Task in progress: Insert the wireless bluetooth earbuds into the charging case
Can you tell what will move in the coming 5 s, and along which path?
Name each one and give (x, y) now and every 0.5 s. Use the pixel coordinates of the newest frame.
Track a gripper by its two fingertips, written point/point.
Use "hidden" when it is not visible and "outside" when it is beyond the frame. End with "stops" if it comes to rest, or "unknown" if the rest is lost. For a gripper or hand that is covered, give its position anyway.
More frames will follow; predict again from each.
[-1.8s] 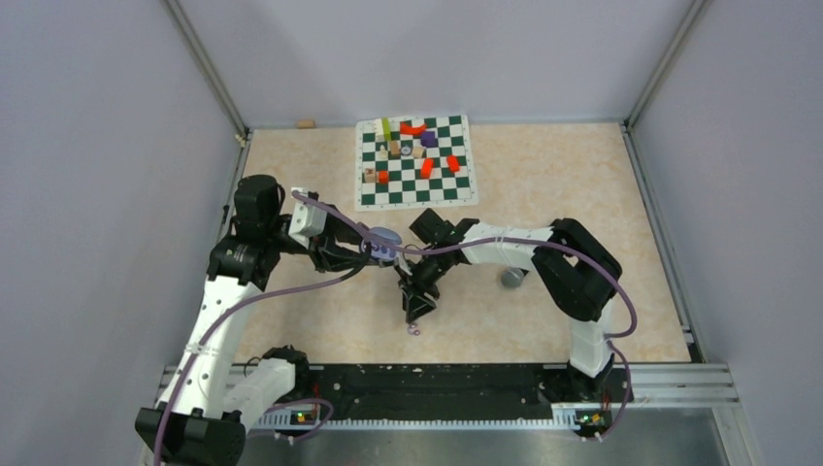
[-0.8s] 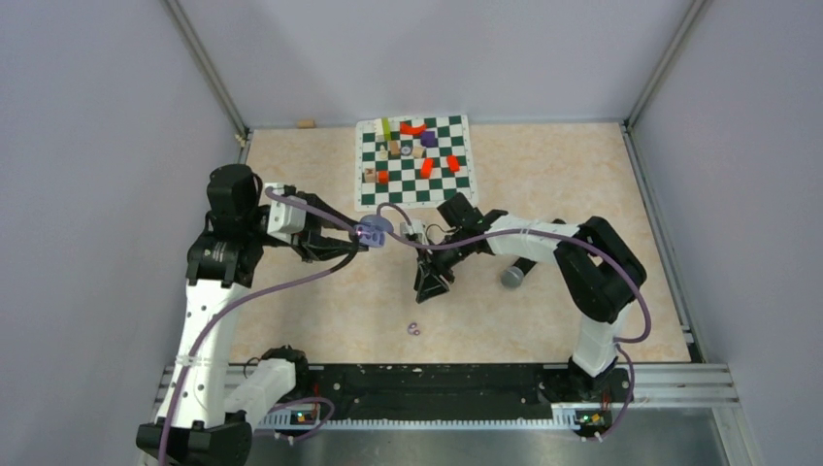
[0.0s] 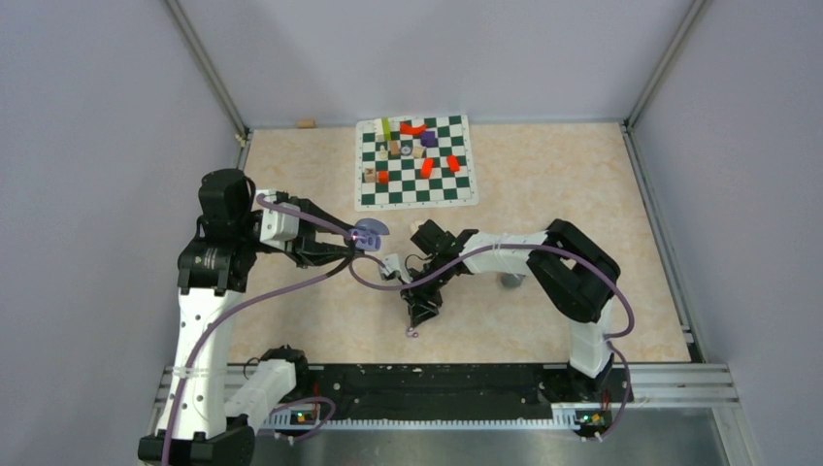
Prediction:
small purple earbud: (411, 332) (411, 330) (410, 326) (435, 284) (465, 245) (470, 242) (468, 244) hidden hidden (460, 245) (460, 245)
robot's right gripper: (412, 325)/(410, 316) (413, 333)/(410, 322) (406, 329)/(406, 326) (426, 272)/(427, 269) (473, 239)/(476, 238) (470, 239)/(478, 237) (467, 240)/(474, 238) (465, 246)/(472, 243) (458, 249)/(465, 246) (464, 232)/(470, 231) (463, 230)/(465, 229)

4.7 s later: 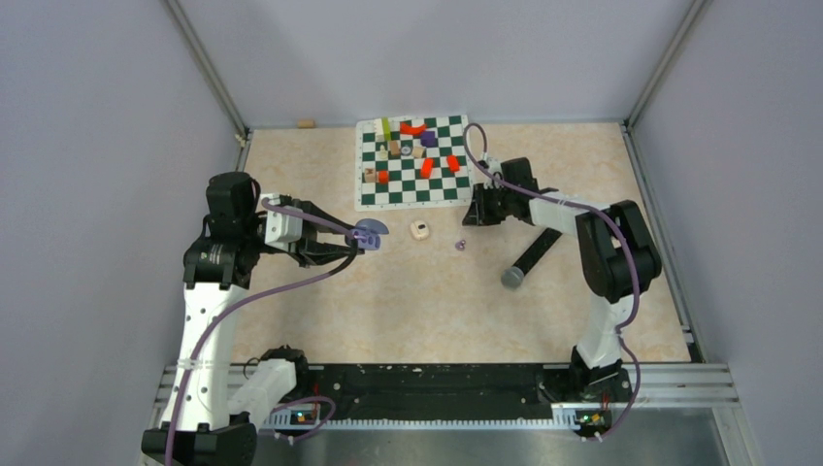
robot's right gripper: (463, 223)/(467, 223) (462, 232)/(464, 231) (462, 247)/(464, 246) (461, 244)/(463, 243) (442, 254)/(445, 253) (452, 254)/(454, 253) (475, 233)/(478, 232) (465, 228)/(470, 225) (455, 239)/(462, 234) (458, 237)/(465, 232) (464, 234)/(469, 230)

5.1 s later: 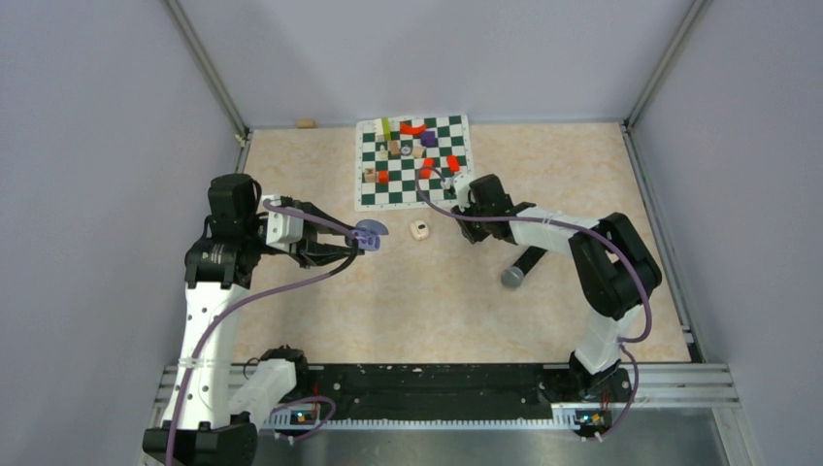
small purple earbud: hidden hidden hidden (472, 233) (471, 233) (470, 233) (468, 233) hidden (472, 224) (469, 221) (465, 217)
robot's right gripper: (464, 233)/(470, 229) (463, 234)/(468, 226) (478, 255)/(479, 246) (472, 243)/(472, 238) (477, 239)/(476, 233) (477, 238)/(476, 231) (474, 239)/(473, 231) (473, 235)/(471, 226) (472, 228)/(472, 224) (469, 226)/(469, 224) (468, 220)/(468, 218)

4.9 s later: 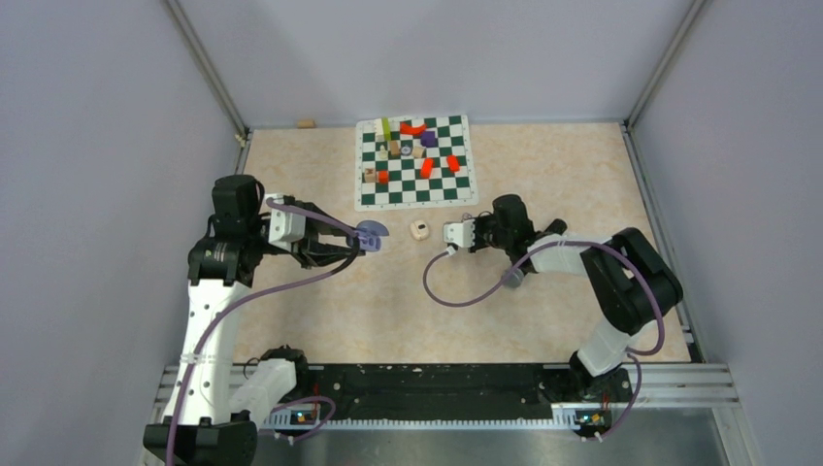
small purple earbud: (465, 218) (464, 215) (464, 215) (463, 216) (465, 222) (464, 224) (465, 232) (465, 243) stops
robot's right gripper: (469, 222)/(469, 220) (460, 175)/(460, 171) (463, 205)/(464, 203) (460, 212)/(461, 209) (463, 217)/(464, 213) (465, 218)/(466, 215) (468, 231)/(469, 229) (471, 240)/(472, 238) (469, 236)/(470, 232) (468, 241)/(469, 238) (471, 249)/(472, 246)

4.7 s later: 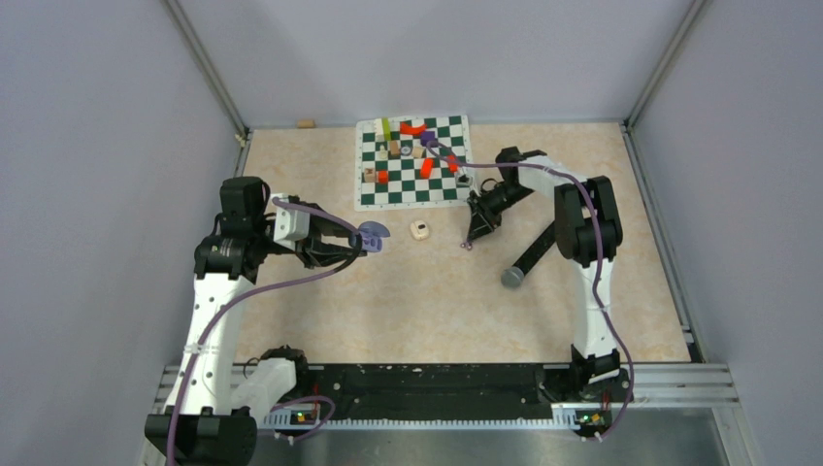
small purple earbud: (465, 245) (467, 249) (469, 253) (469, 254) (467, 254) (466, 254) (461, 254) (449, 253) (447, 248) (453, 225) (456, 194)
robot's right gripper: (468, 242)/(469, 239) (471, 249)/(472, 247) (474, 254)/(477, 252) (475, 253)/(479, 253) (478, 261)/(481, 261) (472, 257)/(475, 257) (467, 255)/(471, 256) (452, 255)/(456, 255) (450, 251)/(453, 251) (453, 238)/(453, 238) (466, 184)/(467, 184)

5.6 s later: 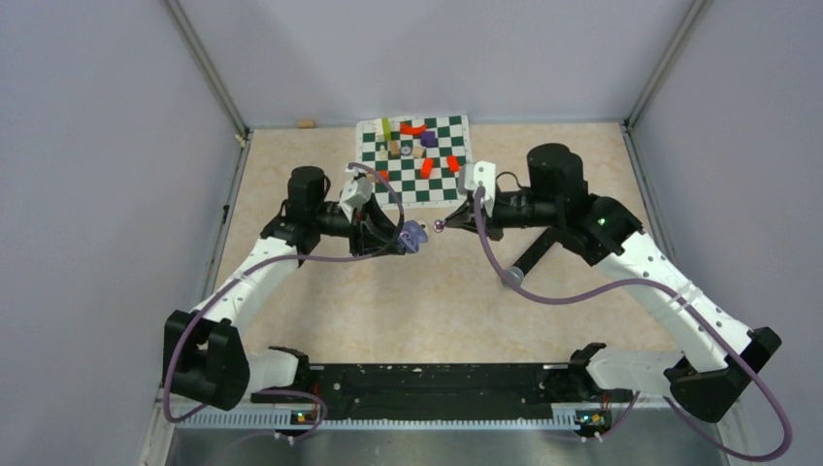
small purple earbud: (438, 225) (423, 244) (424, 238) (425, 234) (423, 233) (420, 233) (420, 235) (419, 235) (419, 230) (420, 224) (420, 220)
robot's left gripper: (407, 240)/(405, 249) (408, 232)/(408, 242) (409, 233)/(409, 243) (410, 234)/(410, 244) (410, 233)/(410, 244) (411, 239)/(411, 249) (411, 240)/(411, 250) (411, 240)/(411, 250) (411, 235)/(411, 246) (411, 229)/(412, 239) (410, 223)/(411, 233)
robot's right gripper: (445, 222)/(445, 221) (429, 241)/(429, 240) (429, 235)/(429, 234) (429, 232)/(429, 231) (428, 234)/(428, 234) (426, 239)/(427, 238) (426, 242)/(426, 241) (425, 240)/(425, 239) (425, 236)/(425, 235) (426, 227)/(427, 227) (430, 221)/(430, 220)

